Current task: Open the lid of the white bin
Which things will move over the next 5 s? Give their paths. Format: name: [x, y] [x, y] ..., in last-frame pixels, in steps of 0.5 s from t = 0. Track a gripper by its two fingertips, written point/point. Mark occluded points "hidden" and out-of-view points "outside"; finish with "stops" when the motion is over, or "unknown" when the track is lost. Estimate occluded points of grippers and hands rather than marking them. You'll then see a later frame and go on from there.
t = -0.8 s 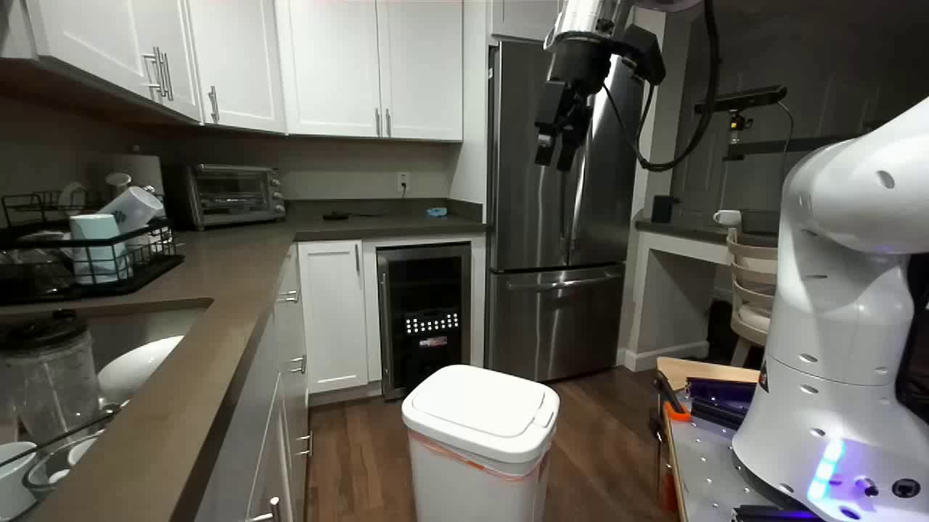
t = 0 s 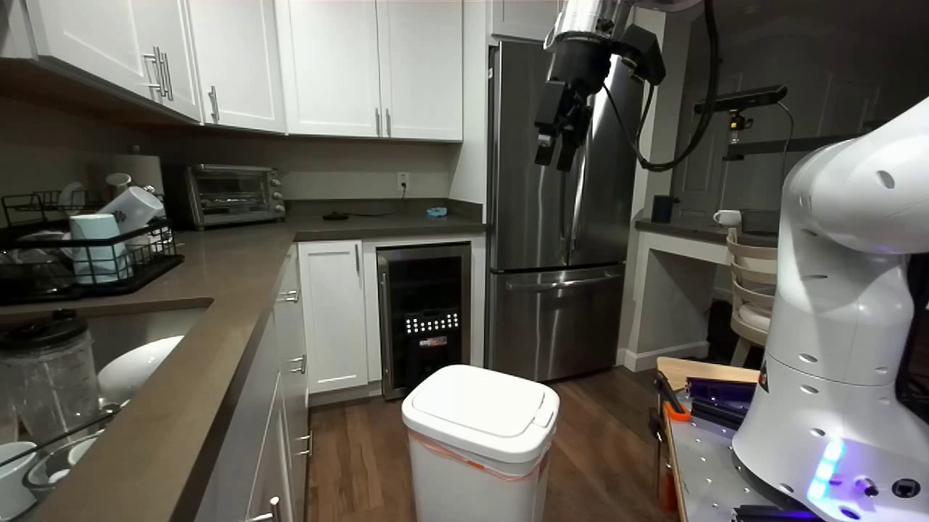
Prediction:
gripper: [563, 171]/[542, 166] [560, 215]/[541, 216] [538, 299]/[524, 317] [530, 338]/[521, 363] [530, 356]/[521, 382] [541, 360]/[530, 386] [559, 366]/[548, 392] [569, 388]/[556, 413] [572, 405]/[563, 419] [555, 415]/[554, 417] [543, 416]/[541, 419]

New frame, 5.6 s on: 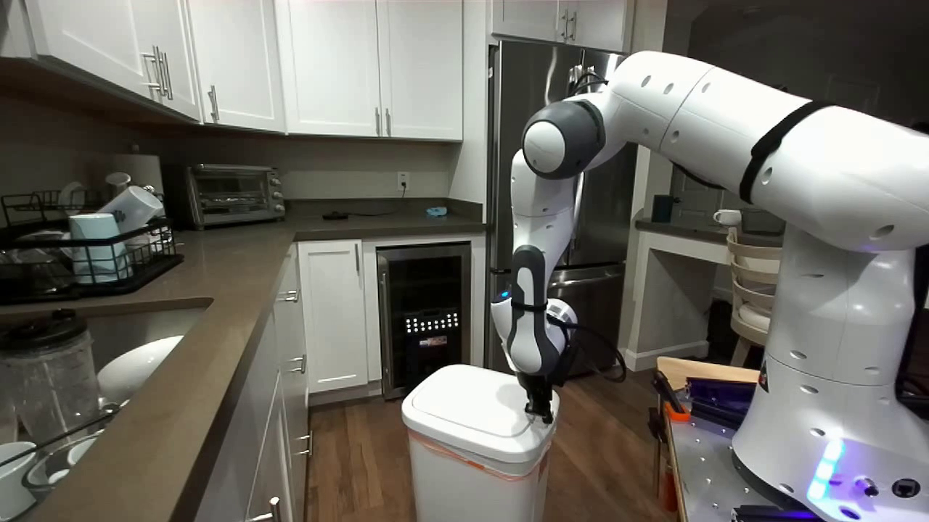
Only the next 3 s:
white bin lid: [478, 400] [478, 400] [475, 389] [453, 368] [435, 353] stops
gripper: [549, 421]/[549, 421] [541, 419]/[541, 419] [542, 420]/[542, 421] [531, 415]/[530, 416] [513, 391]/[512, 391] [522, 358]/[522, 359] unknown

